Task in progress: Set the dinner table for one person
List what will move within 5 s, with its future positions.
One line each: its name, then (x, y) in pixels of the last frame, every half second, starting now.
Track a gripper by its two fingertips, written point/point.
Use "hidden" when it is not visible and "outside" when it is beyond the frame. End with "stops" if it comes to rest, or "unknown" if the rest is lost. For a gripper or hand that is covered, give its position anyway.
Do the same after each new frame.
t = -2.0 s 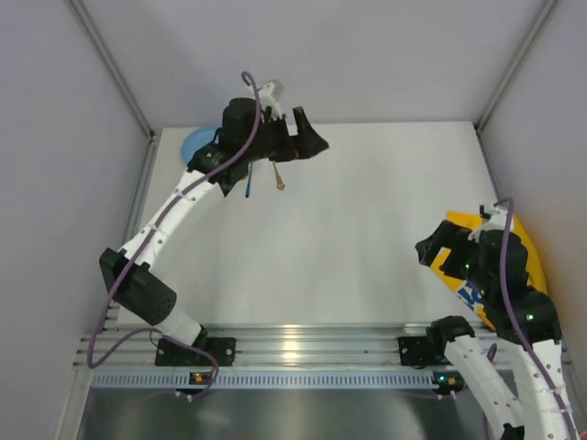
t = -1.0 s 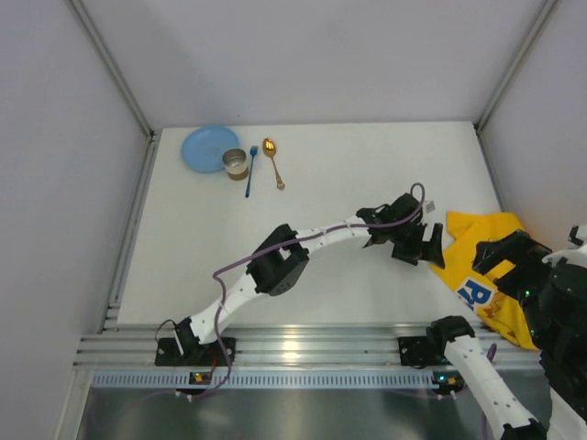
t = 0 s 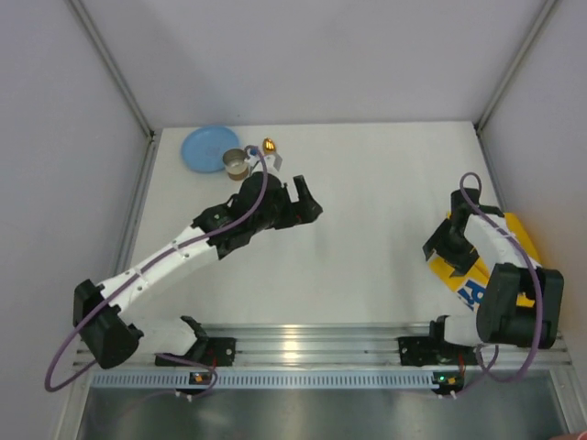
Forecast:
yellow placemat: (495, 273) (482, 267) (414, 252) (326, 250) stops
robot's left gripper: (290, 215)/(320, 209) (256, 233)/(288, 227) (241, 229)/(274, 221) (234, 244)/(268, 238) (257, 246)/(287, 243) (252, 267)/(281, 260) (243, 284)/(272, 274) (246, 291)/(276, 282) (240, 306)/(271, 296) (217, 209)/(246, 193) (216, 171)/(237, 156)
robot's right gripper: (430, 260)/(451, 274) (438, 260)/(438, 260) (292, 256)/(306, 257) (319, 252)/(353, 253) (354, 262)/(387, 267) (365, 259)/(399, 264) (365, 249)/(397, 254) (361, 234)/(389, 241) (358, 220)/(385, 228) (363, 205)/(392, 214) (376, 209)/(408, 218)

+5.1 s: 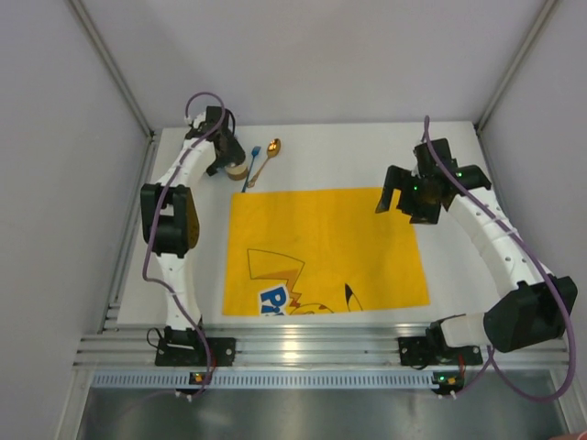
blue plate: (210, 148) (209, 148) (209, 148) (209, 148) (209, 148) (209, 148) (209, 148) (209, 148) (209, 148) (216, 146) (238, 147)
metal cup: (236, 164) (241, 164) (287, 170) (345, 203) (353, 208) (354, 187) (375, 192) (381, 203) (374, 203) stops
robot's left gripper: (216, 172)/(235, 159) (225, 166)/(225, 165) (282, 164)/(282, 164) (330, 199)/(331, 199) (313, 196)/(344, 200) (266, 169)/(292, 161) (255, 172)/(275, 160) (197, 164)/(216, 147) (184, 181)/(200, 163) (200, 161)/(201, 160) (214, 161)/(214, 161)
robot's right gripper: (377, 211)/(409, 220) (377, 213)/(409, 224) (350, 163)/(379, 174) (344, 206)/(356, 209) (369, 215)/(371, 216) (378, 195)/(379, 196) (387, 198)/(389, 198) (382, 211)/(409, 217) (392, 200)/(423, 209) (403, 217)/(436, 226) (411, 214)/(445, 224)

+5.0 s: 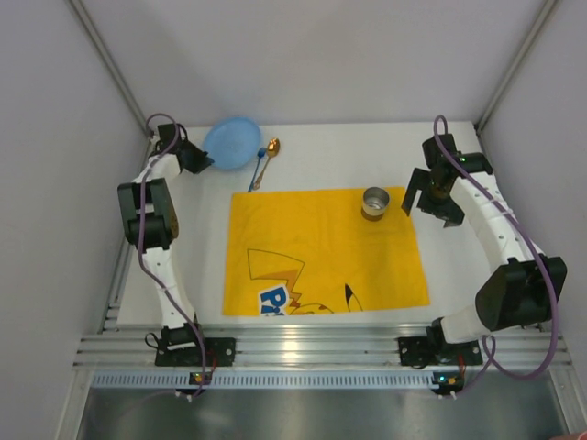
blue plate: (232, 143) (315, 204) (327, 257) stops
blue fork: (256, 170) (256, 170) (256, 170) (256, 170) (256, 170) (251, 169) (246, 174) (258, 245) (258, 264) stops
robot's left gripper: (213, 161)/(213, 161) (283, 208)/(283, 208) (283, 252)/(299, 250) (235, 163)/(258, 156) (245, 165)/(264, 161) (250, 163)/(250, 163) (237, 144)/(237, 144) (258, 230)/(258, 230) (243, 243)/(265, 238) (276, 158)/(296, 153) (258, 162)/(270, 157)
robot's right gripper: (411, 214)/(445, 224) (418, 214)/(454, 226) (415, 239)/(450, 251) (413, 245)/(447, 258) (406, 231)/(440, 246) (402, 228)/(435, 242) (398, 229)/(431, 242) (396, 239)/(428, 250) (392, 250)/(425, 260) (397, 244)/(431, 253) (404, 241)/(439, 248)

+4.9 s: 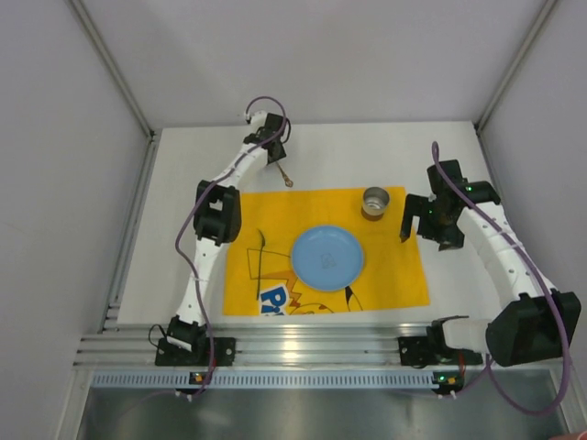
gold spoon: (277, 162) (275, 161) (277, 161) (275, 162) (265, 160) (275, 163) (345, 180) (377, 216) (389, 234) (386, 262) (384, 263)
robot's left gripper: (260, 163)/(275, 157) (262, 158)/(271, 154) (281, 158)/(291, 154) (269, 166)/(277, 163) (262, 164)/(263, 163) (268, 164)/(269, 163) (345, 181)/(346, 181) (374, 211)/(374, 211) (367, 228)/(387, 228) (305, 240)/(330, 240) (290, 231)/(314, 229)
robot's right gripper: (405, 240)/(440, 248) (403, 235)/(437, 243) (405, 232)/(439, 241) (407, 232)/(442, 241) (405, 235)/(439, 244) (389, 221)/(419, 232) (362, 210)/(380, 226) (363, 234)/(372, 243) (374, 249)/(374, 249) (378, 286)/(378, 286) (376, 280)/(377, 281)

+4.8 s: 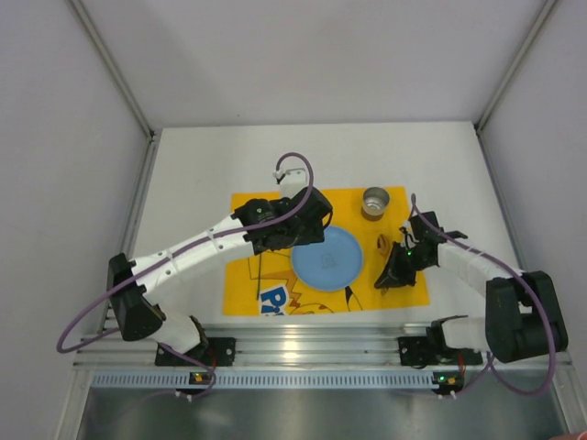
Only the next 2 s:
robot's left gripper: (292, 233)/(316, 231) (288, 230)/(311, 228) (279, 230)/(307, 227) (212, 234)/(245, 234) (183, 235)/(212, 230)
robot's right gripper: (376, 285)/(377, 285) (368, 274)/(388, 284) (379, 247)/(408, 255) (428, 258)/(455, 263) (426, 261)/(453, 267)

